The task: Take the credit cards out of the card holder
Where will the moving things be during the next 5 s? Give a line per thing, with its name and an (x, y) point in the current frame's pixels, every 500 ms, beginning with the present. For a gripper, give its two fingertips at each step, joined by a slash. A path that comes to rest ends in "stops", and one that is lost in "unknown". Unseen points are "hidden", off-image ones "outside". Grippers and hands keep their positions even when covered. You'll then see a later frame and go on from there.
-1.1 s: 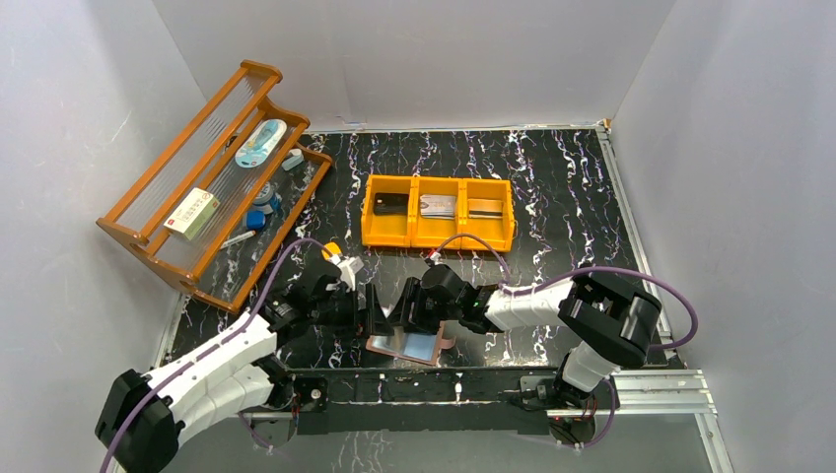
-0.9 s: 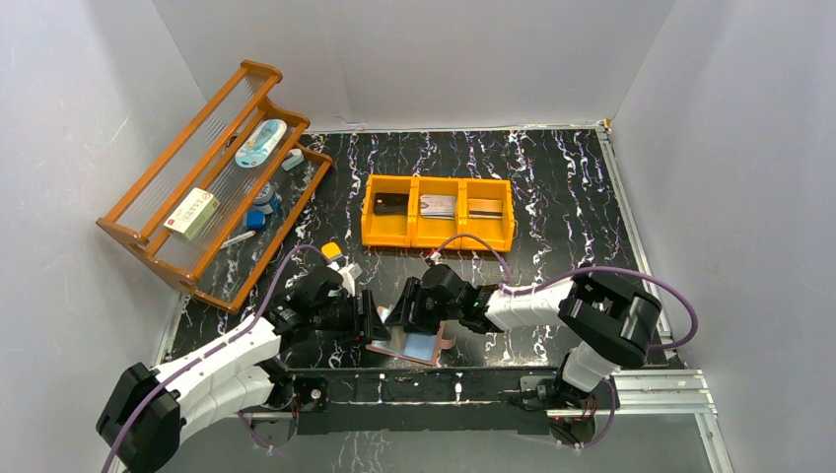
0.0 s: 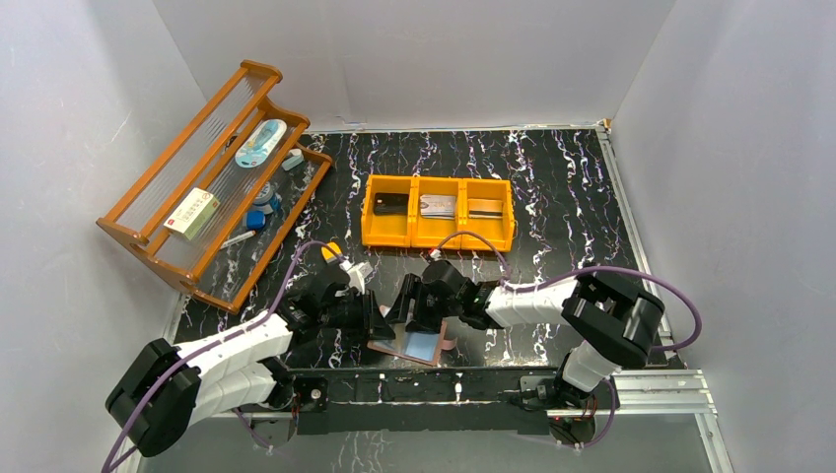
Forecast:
robot's left gripper: (392, 336)/(395, 335) (401, 339)/(409, 339) (413, 342)/(427, 344) (374, 335)/(400, 336) (374, 335)/(400, 335) (386, 329)/(408, 330) (391, 339)/(407, 339) (381, 330)/(402, 330) (387, 336)/(407, 336) (392, 340)/(409, 338) (382, 330)/(404, 328)
robot's right gripper: (385, 320)/(406, 328) (404, 307)/(428, 317) (436, 304)/(457, 317) (427, 312)/(451, 323) (419, 317)/(439, 326) (423, 317)/(441, 324) (419, 319)/(433, 325) (418, 317)/(430, 322) (414, 316)/(426, 321) (420, 308)/(440, 315) (416, 315)/(432, 321)

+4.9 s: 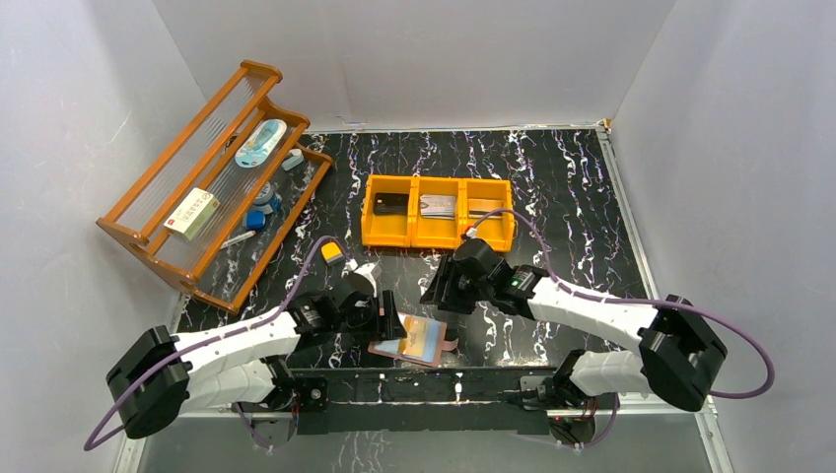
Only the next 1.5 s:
robot's right gripper: (421, 301)/(438, 307) (414, 325)/(427, 331) stops

